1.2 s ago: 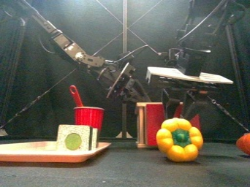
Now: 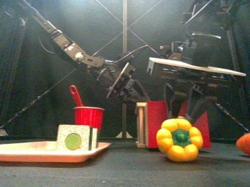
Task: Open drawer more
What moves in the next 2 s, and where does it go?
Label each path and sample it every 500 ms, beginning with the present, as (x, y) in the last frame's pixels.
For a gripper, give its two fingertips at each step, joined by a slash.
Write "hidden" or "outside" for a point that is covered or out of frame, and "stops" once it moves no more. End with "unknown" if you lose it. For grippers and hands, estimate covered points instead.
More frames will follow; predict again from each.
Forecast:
left gripper: (150, 107)/(152, 104) (149, 106)/(151, 104) (149, 106)/(151, 104) (147, 104)/(150, 102) (143, 101)/(147, 98)
right gripper: (172, 125)/(185, 125) (173, 124)/(186, 125) (170, 124)/(186, 126) (166, 119)/(186, 123) (167, 114)/(186, 118)

